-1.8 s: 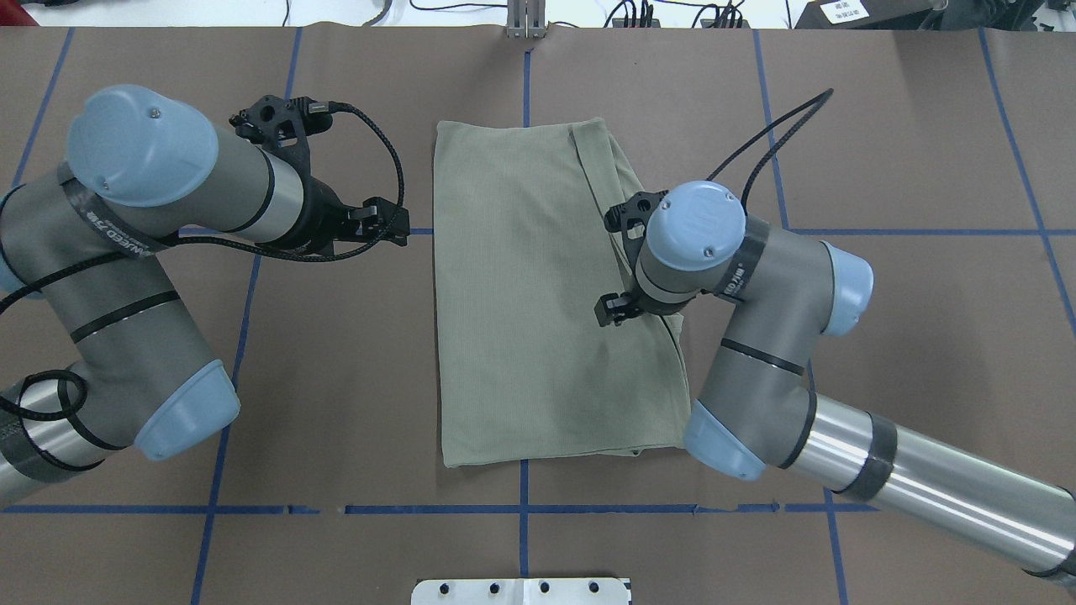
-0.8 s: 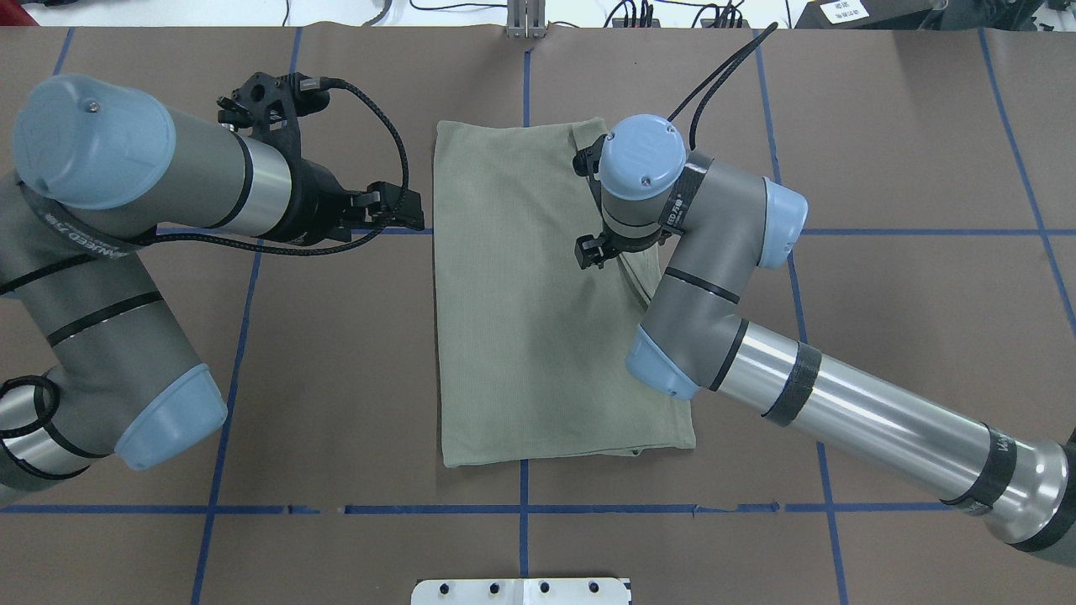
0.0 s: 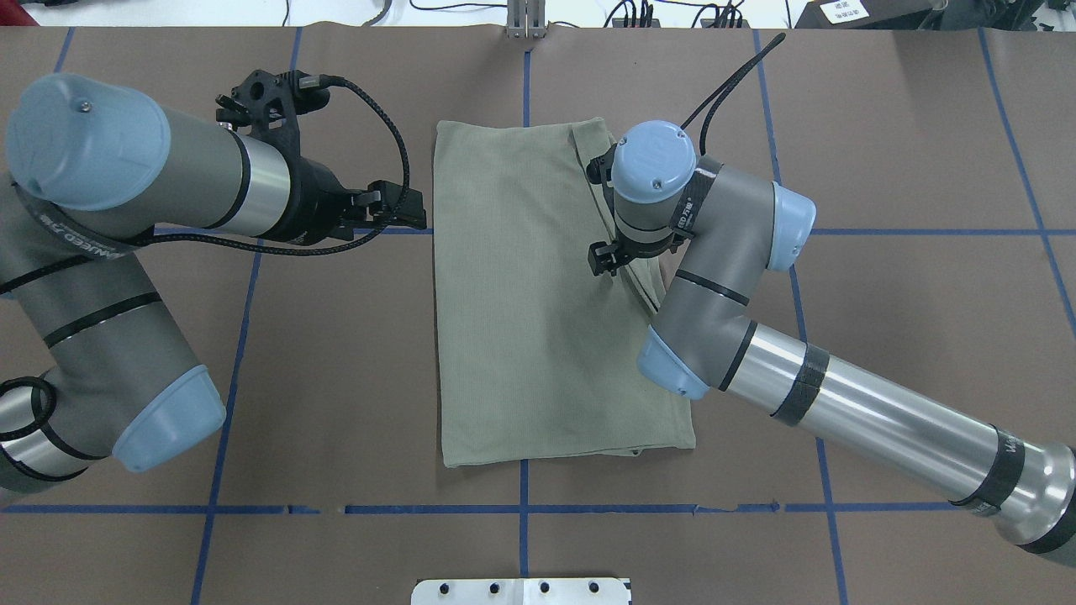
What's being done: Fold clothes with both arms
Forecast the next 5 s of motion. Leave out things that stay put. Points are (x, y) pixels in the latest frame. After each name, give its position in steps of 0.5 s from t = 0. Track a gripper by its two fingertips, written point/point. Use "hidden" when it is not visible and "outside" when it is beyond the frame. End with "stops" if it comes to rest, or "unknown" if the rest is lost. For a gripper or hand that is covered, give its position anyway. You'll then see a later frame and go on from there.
robot's right gripper: (614, 269)/(668, 249) (622, 273)/(677, 253) (641, 264)/(695, 244) (680, 249)/(733, 228) (644, 221)/(698, 199) (618, 209)/(671, 187) (624, 219)/(675, 197) (636, 216)/(688, 195) (665, 190)/(717, 169) (620, 165)/(673, 143) (582, 167)/(632, 144)

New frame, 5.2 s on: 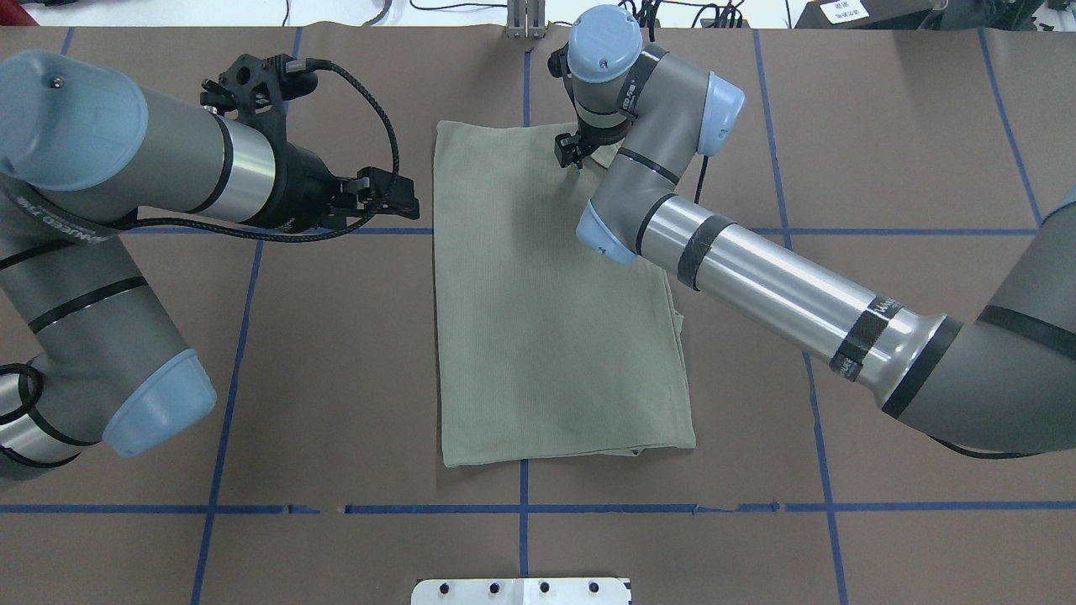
robot's left gripper: (348, 221)/(414, 210) (348, 221)/(414, 210) (348, 220)/(414, 210) (347, 220)/(414, 209) (349, 230)/(415, 218) (364, 302)/(429, 279) (413, 422)/(474, 387) (433, 449)/(489, 413) (439, 471)/(494, 437) (443, 467)/(493, 436) (445, 456)/(485, 430)
robot's right gripper: (581, 164)/(630, 141) (590, 161)/(639, 138) (628, 143)/(678, 121) (656, 122)/(707, 100) (646, 125)/(699, 106) (674, 176)/(732, 161) (708, 225)/(769, 215) (716, 231)/(778, 222) (711, 230)/(773, 222) stops

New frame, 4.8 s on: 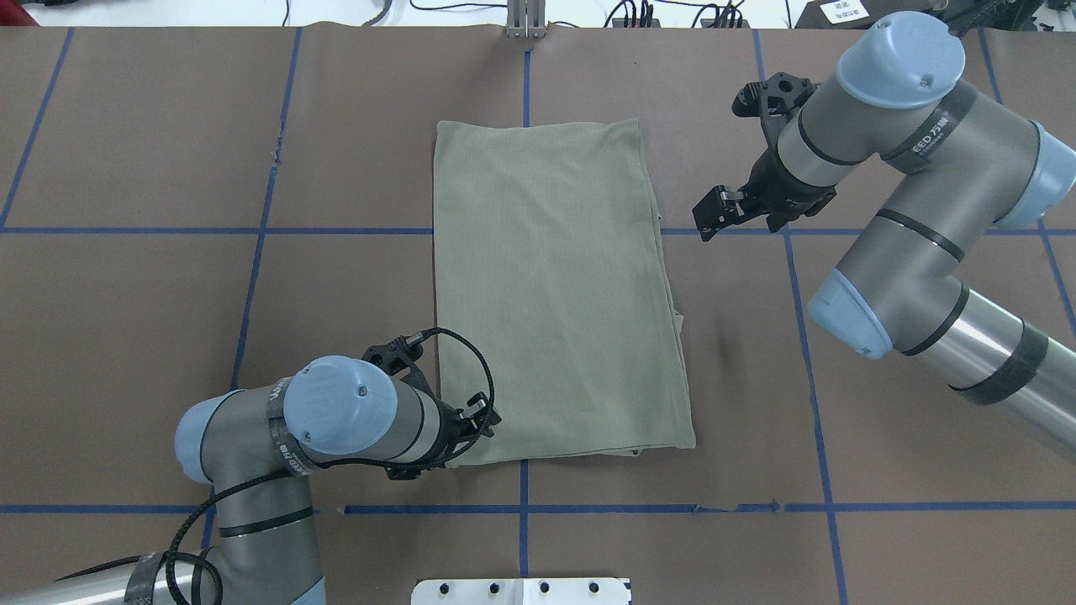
robot's left gripper: (444, 458)/(488, 430) (453, 452)/(478, 436) (458, 450)/(474, 440) (464, 447)/(465, 446) (456, 450)/(458, 449) (456, 461)/(457, 461) (461, 468)/(462, 467) (470, 467)/(471, 466) stops
robot's right gripper: (705, 235)/(766, 227) (705, 236)/(766, 227) (705, 236)/(766, 227) (702, 238)/(764, 230) (669, 280)/(733, 280) (639, 351)/(705, 364) (612, 408)/(676, 434) (613, 421)/(672, 457) (617, 434)/(675, 469) (615, 442)/(673, 477) (615, 448)/(671, 481)

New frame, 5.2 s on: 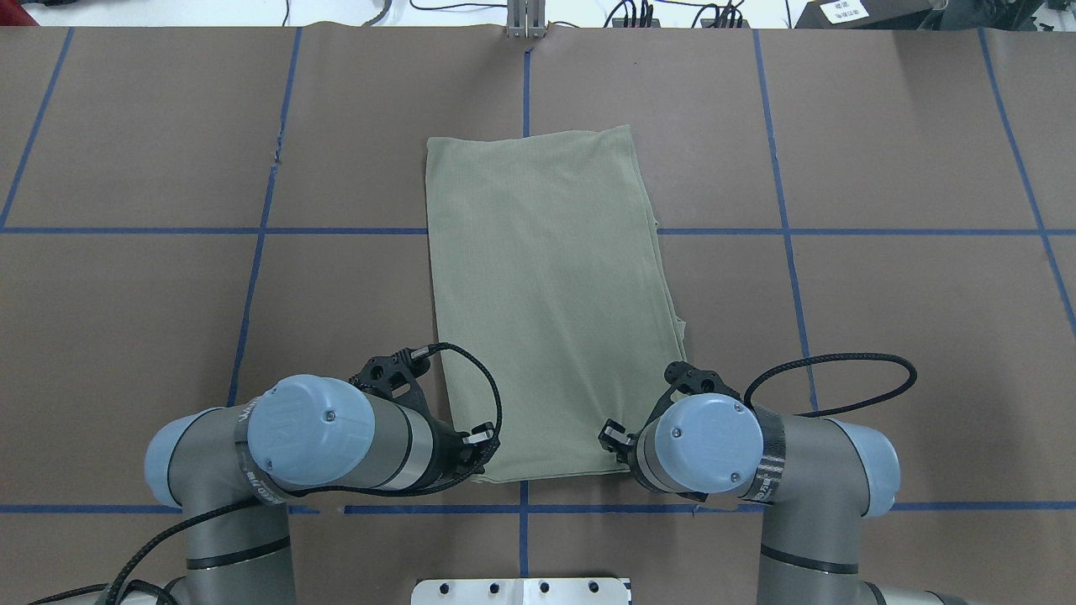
olive green garment: (551, 309) (553, 312) (553, 313) (548, 328) (540, 361) (535, 373) (536, 344) (536, 329) (535, 321) (534, 315) (533, 312)
robot's left gripper: (477, 466)/(478, 465) (477, 466)/(478, 465) (478, 465)/(479, 465) (477, 470)/(479, 470) (452, 506)/(454, 505) (443, 520)/(445, 519) (438, 385)/(440, 384) (456, 321)/(458, 320) (463, 285)/(464, 284) (459, 255)/(460, 254) (454, 243)/(455, 242)
robot's right gripper: (622, 454)/(660, 477) (635, 463)/(638, 464) (622, 451)/(625, 453) (611, 458)/(614, 459) (596, 515)/(599, 516) (602, 487)/(605, 489) (611, 389)/(614, 390) (598, 321)/(600, 323) (585, 278)/(588, 280) (583, 258)/(586, 260) (583, 248)/(585, 249)

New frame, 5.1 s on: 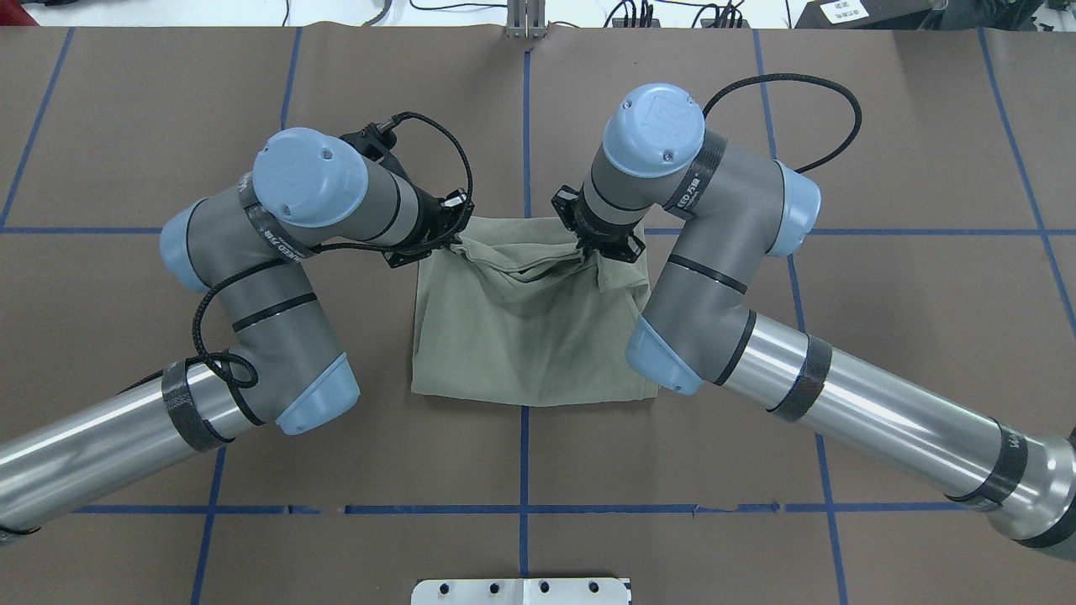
robot's left gripper: (453, 241)/(454, 240) (434, 228)/(456, 212) (387, 201)/(439, 169) (286, 168)/(345, 149) (116, 124)/(185, 126) outside outside outside outside outside outside
robot's right gripper: (584, 246)/(586, 247) (582, 229)/(603, 244) (570, 200)/(621, 232) (636, 164)/(695, 188) (839, 119)/(906, 121) (1043, 149)/outside outside outside outside outside outside

